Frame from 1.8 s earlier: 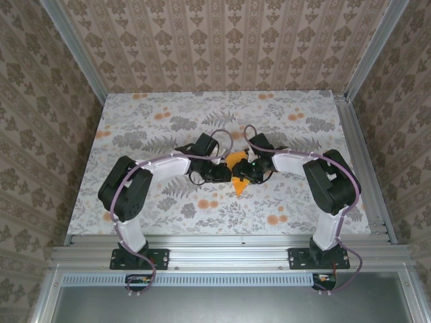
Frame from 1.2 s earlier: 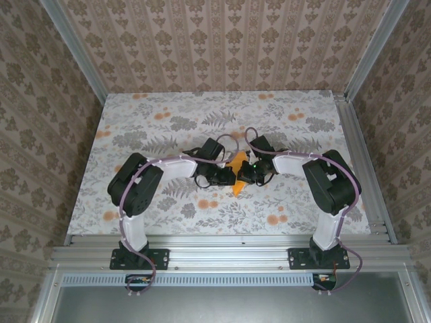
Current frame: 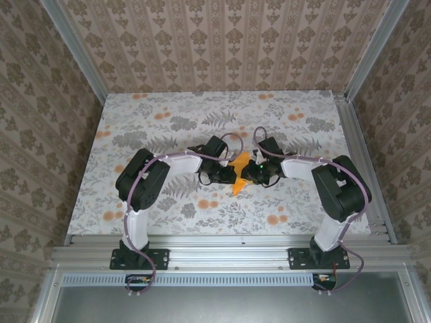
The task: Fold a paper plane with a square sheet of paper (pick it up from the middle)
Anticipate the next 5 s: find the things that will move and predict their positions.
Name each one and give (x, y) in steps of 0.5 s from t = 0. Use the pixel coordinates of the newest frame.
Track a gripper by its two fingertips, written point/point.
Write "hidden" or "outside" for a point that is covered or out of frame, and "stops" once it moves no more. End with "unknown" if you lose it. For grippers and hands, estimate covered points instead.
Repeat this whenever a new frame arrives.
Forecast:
robot's right gripper: (241, 178)/(244, 179) (240, 179)/(241, 179) (246, 179)/(247, 180) (250, 174)/(251, 175) (244, 174)/(245, 175) (252, 171)/(253, 172) (250, 169)/(251, 170) (240, 183)/(241, 184) (238, 186)/(239, 186) (238, 193)/(239, 193) (233, 187)/(233, 187)

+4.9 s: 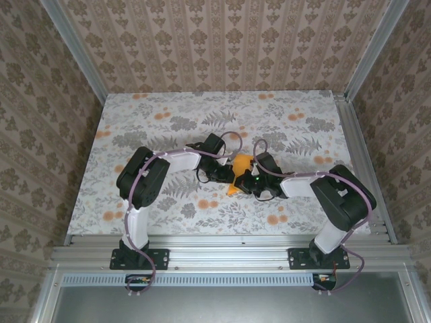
robot's right gripper: (233, 186)/(234, 186) (232, 190)/(232, 190) (230, 198)/(231, 198) (229, 189)/(229, 190) (228, 193)/(228, 193) (224, 196)/(225, 197) (227, 195)/(227, 196) (247, 179)/(249, 181) (255, 168)/(261, 173) (254, 177)/(261, 183) (252, 178)/(256, 181)

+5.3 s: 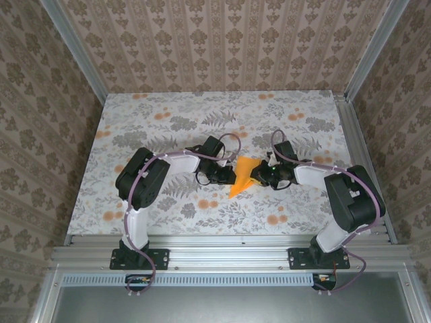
orange folded paper: (246, 175) (243, 174) (241, 174) (240, 173) (239, 173) (236, 174) stops
robot's left gripper: (233, 184)/(234, 184) (233, 185)/(234, 185) (232, 185)/(233, 184) (232, 184)/(233, 184) (231, 184)/(231, 184) (230, 184)/(230, 184) (229, 184)/(229, 184) (225, 182)/(225, 182) stops
robot's right gripper: (249, 178)/(251, 180) (244, 177)/(245, 178) (242, 174)/(242, 174) (238, 171)/(238, 171) (235, 172)/(236, 172) (233, 174)/(233, 174) stops

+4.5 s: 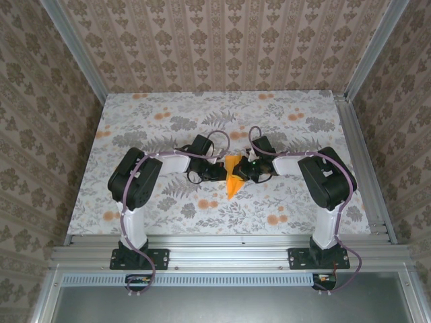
robot's left gripper: (226, 179)/(226, 179) (226, 179)/(226, 179) (226, 179)/(226, 179) (226, 179)/(226, 179) (226, 179)/(226, 179) (226, 179)/(226, 179) (226, 179)/(226, 179) (225, 175)/(225, 175) (220, 170)/(222, 170) (214, 161)/(216, 161) (213, 160)/(215, 159)
robot's right gripper: (232, 176)/(232, 176) (230, 175)/(230, 175) (229, 173)/(230, 174) (229, 171)/(229, 171) (228, 172)/(229, 172) (227, 173)/(228, 174) (226, 173)/(227, 173) (226, 173)/(227, 174) (223, 170)/(227, 173) stops

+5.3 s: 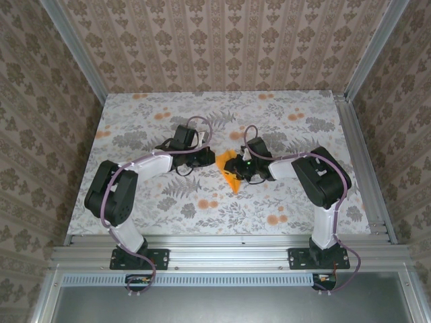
robot's left gripper: (213, 160)/(214, 160) (215, 160)/(216, 160) (224, 150)/(224, 150) (231, 157)/(232, 157) (225, 164)/(225, 164) (224, 166)/(224, 166) (224, 166)/(224, 166) (224, 166)/(225, 166) (224, 171)/(225, 171) (222, 174)/(222, 174) (222, 174)/(222, 174)

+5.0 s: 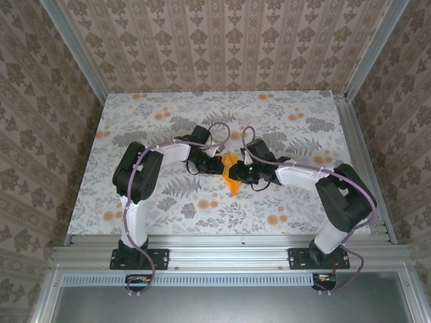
robot's right gripper: (229, 176)/(232, 178) (231, 187)/(236, 188) (228, 189)/(233, 188) (228, 192)/(232, 191) (229, 193)/(233, 192) (231, 184)/(236, 183) (228, 182)/(231, 183) (227, 184)/(229, 185) (225, 184)/(227, 185) (224, 183)/(227, 185) (229, 185)/(232, 186)

